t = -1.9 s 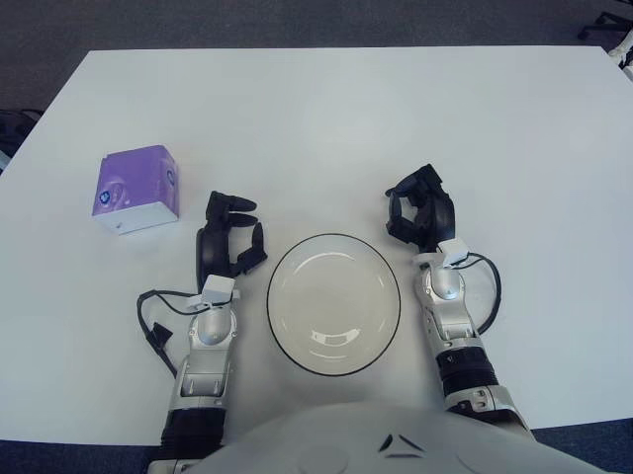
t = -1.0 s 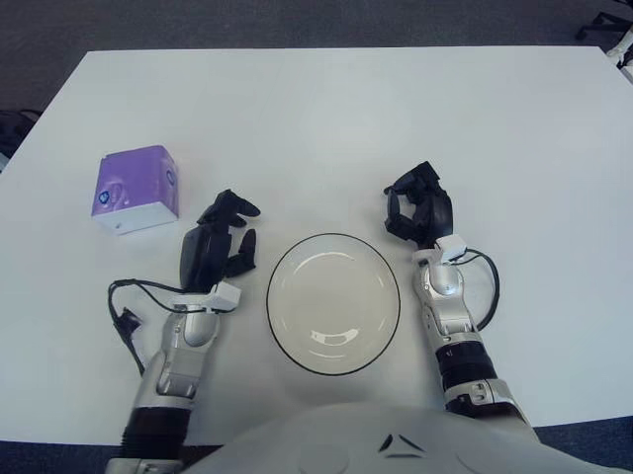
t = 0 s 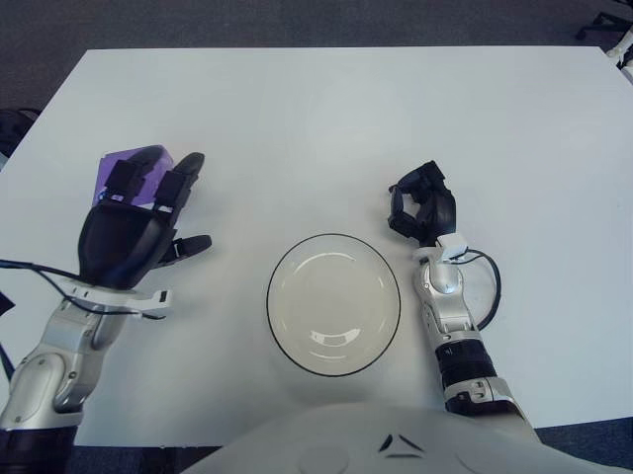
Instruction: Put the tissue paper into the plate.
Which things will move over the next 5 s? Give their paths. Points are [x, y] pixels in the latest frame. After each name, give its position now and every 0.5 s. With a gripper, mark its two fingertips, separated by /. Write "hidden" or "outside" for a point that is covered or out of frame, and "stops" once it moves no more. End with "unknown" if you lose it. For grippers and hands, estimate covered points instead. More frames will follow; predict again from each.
purple tissue pack: [136, 189] [136, 189] [136, 189] [136, 189] [135, 186] [135, 184] [132, 175] [136, 168] [139, 170] [142, 171] [144, 171]
left gripper: [210, 240]/[200, 155] [186, 233]/[169, 125] [165, 230]/[153, 119] [156, 233]/[149, 132] [158, 227]/[153, 135] [157, 222]/[156, 136] [155, 212]/[153, 129] [166, 201]/[152, 125] [165, 200]/[162, 134] [165, 199]/[168, 140] [169, 198]/[169, 140]

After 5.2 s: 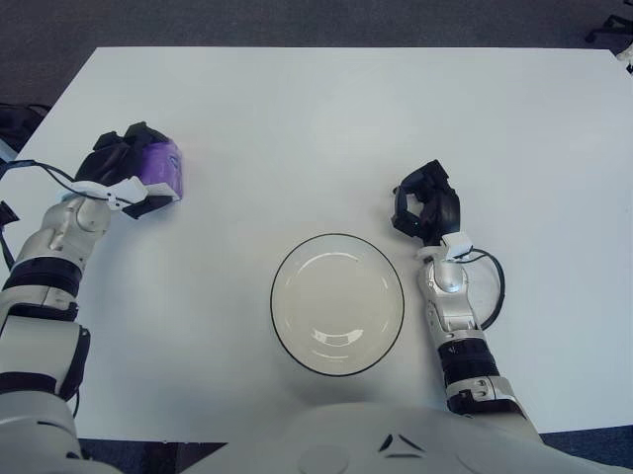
purple tissue pack: [145, 171] [148, 171] [161, 165] [174, 160] [183, 142] [191, 125] [246, 139] [304, 186] [344, 231] [341, 257] [333, 276]
left gripper: [171, 198]/[169, 140] [175, 198]/[169, 141] [186, 194]/[179, 138] [197, 190]/[189, 135] [207, 179]/[189, 117] [217, 168]/[190, 99] [263, 189]/[250, 117] [301, 233]/[314, 165] [325, 273]/[360, 213] [316, 295]/[362, 245] [307, 312]/[357, 271]

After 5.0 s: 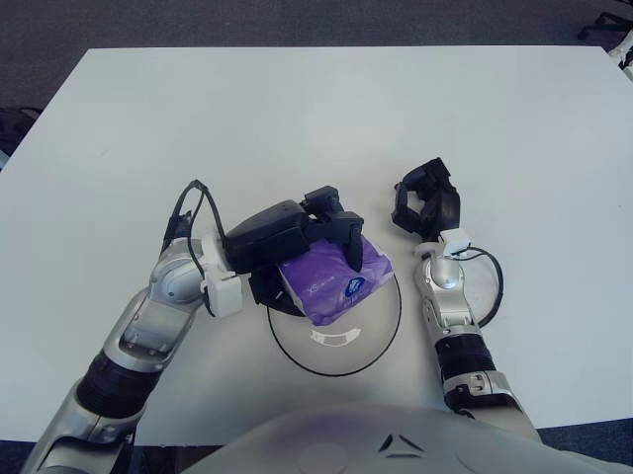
purple tissue pack: [333, 276] [336, 284] [339, 292] stops
left gripper: [307, 312]/[357, 271] [303, 315]/[372, 259] [299, 317]/[388, 247] [296, 317]/[391, 235] [296, 314]/[391, 224] [271, 250]/[324, 158] [235, 152]/[242, 129] [222, 175]/[224, 167] [228, 186]/[230, 179] [235, 202]/[239, 195] [240, 206]/[244, 199]

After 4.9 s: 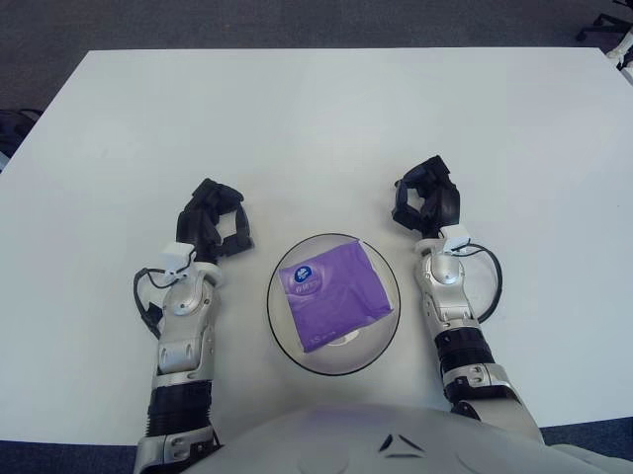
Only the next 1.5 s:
left gripper: [239, 205]/[243, 199] [244, 211]/[248, 203] [249, 216]/[252, 208] [252, 220]/[255, 211]

